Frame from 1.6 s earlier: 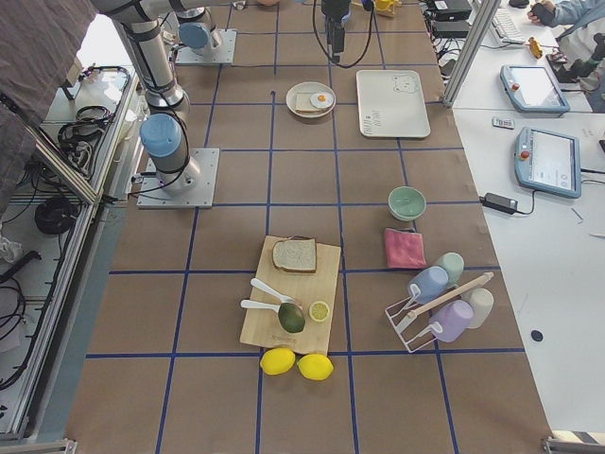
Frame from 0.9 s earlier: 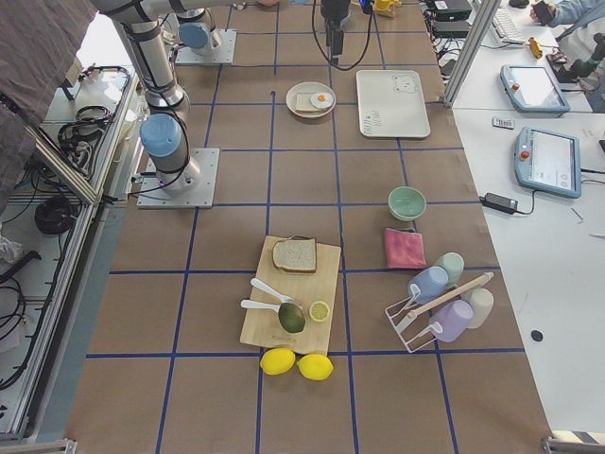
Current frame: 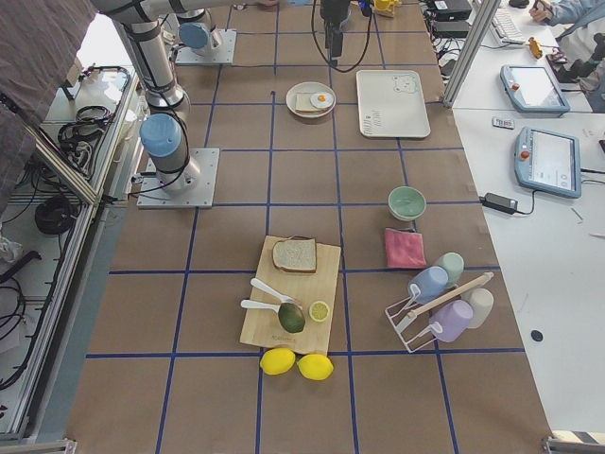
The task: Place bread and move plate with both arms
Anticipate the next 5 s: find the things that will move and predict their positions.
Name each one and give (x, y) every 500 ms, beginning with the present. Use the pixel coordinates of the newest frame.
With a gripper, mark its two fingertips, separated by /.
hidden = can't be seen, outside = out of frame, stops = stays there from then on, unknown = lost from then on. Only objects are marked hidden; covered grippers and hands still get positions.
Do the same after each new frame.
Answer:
robot's right gripper: (329, 49)/(333, 66) (325, 50)/(329, 67) (327, 53)/(331, 70) (327, 100)/(327, 119) (310, 181)/(308, 197) (302, 220)/(302, 236) (298, 231)/(299, 244) (294, 236)/(295, 245) (290, 241)/(291, 247) stops

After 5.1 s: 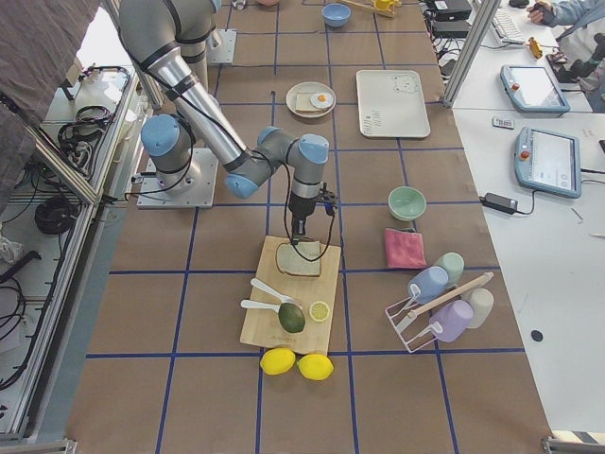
loose bread slice: (299, 258) (314, 204) (329, 149) (326, 115) (315, 91) (313, 93) (313, 95) stops
robot's left gripper: outside outside outside outside outside outside outside outside outside outside outside/(327, 5)
robot's right gripper: (294, 245)/(294, 246) (308, 225)/(308, 225) (330, 142)/(330, 143) (316, 87)/(316, 88) (309, 78)/(309, 78) (312, 84)/(312, 84) (310, 86)/(310, 86) (306, 84)/(306, 85) (310, 80)/(310, 87) (339, 79)/(343, 91) (338, 72)/(343, 87)

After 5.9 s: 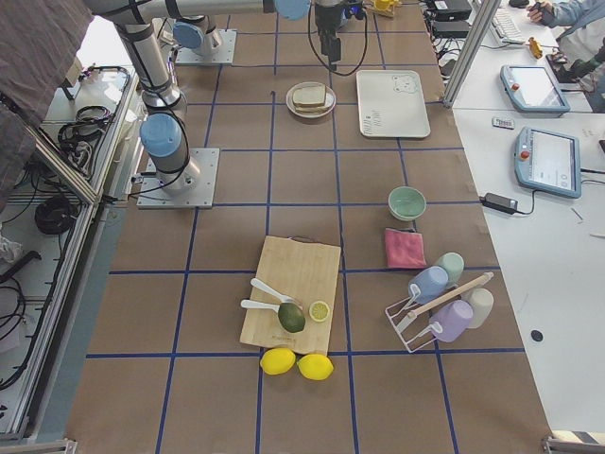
loose bread slice: (309, 96) (309, 96) (309, 96) (309, 95) (313, 93) (317, 91) (327, 82) (347, 79) (371, 80) (388, 84) (389, 95)
round cream plate with food: (310, 99) (310, 99) (310, 99) (310, 99) (314, 97) (318, 95) (328, 85) (348, 81) (372, 83) (390, 87) (391, 98)
robot's left gripper: (325, 45)/(328, 56) (320, 68)/(320, 77) (313, 79)/(313, 85) (310, 82)/(310, 88) (310, 87)/(310, 87) (316, 80)/(316, 81) (324, 71)/(324, 71) (348, 58)/(348, 58) (372, 63)/(372, 63) (385, 75)/(385, 75) (387, 82)/(387, 83)

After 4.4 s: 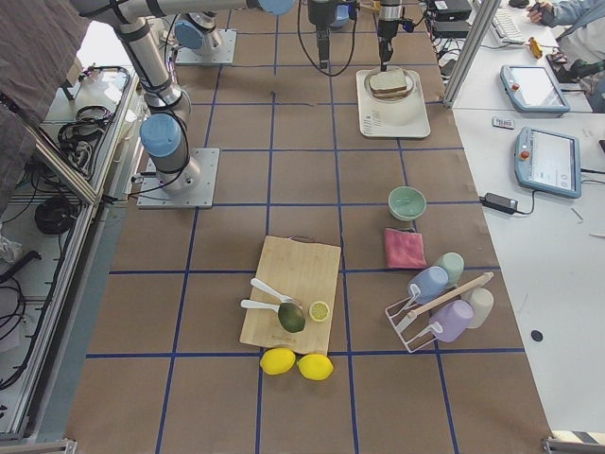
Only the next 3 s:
loose bread slice: (388, 81) (389, 92) (389, 99) stops
round cream plate with food: (389, 84) (391, 95) (391, 103) stops
robot's left gripper: (384, 71)/(384, 71) (387, 81)/(387, 81) (385, 81)/(387, 83) (378, 58)/(384, 64) (361, 14)/(367, 23) outside outside

